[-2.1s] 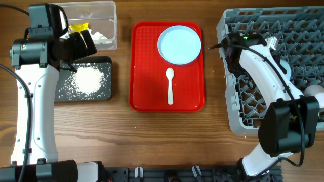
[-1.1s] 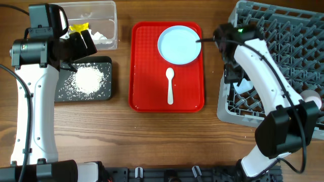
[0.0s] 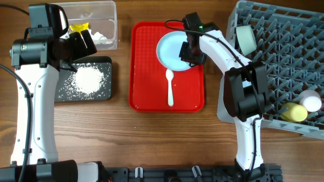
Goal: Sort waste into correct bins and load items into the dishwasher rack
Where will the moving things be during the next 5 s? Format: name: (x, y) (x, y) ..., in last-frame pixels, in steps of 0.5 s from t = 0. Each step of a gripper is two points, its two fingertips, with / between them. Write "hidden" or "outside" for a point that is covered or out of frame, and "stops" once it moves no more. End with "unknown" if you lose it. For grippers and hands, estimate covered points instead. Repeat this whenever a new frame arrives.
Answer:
light blue plate: (178, 51) (179, 56) (175, 63) (195, 43) (230, 29) (304, 36) (297, 39) (290, 37) (290, 40) (289, 54) (291, 57)
white plastic spoon: (170, 87) (170, 91) (166, 93) (162, 96) (158, 99) stops
robot's right gripper: (186, 60)/(193, 62) (190, 62)/(201, 65) (196, 70)/(197, 70) (204, 43)/(205, 43) (272, 25)/(272, 25) outside outside (320, 21)/(320, 21) outside (307, 26)/outside (193, 46)/(214, 41)

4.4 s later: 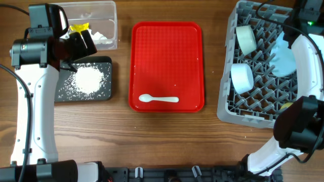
white plastic spoon: (158, 99) (158, 99) (158, 99) (161, 95) (196, 63) (263, 84) (258, 92) (256, 97) stops
robot's right gripper: (309, 26)/outside (235, 18)/(262, 15) (156, 103)/(163, 92) (161, 97)/(161, 97) (195, 59)/(196, 59) (267, 85)/(274, 88) (256, 76)/(283, 87) (228, 68)/(257, 66) (219, 88)/(246, 81) (216, 98)/(240, 92) (216, 98)/(240, 92)

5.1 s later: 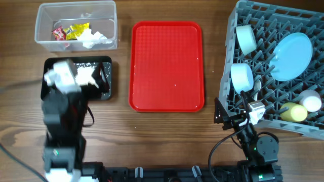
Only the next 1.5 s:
robot's left gripper: (72, 66)/(100, 62) (85, 97)/(110, 95) stops

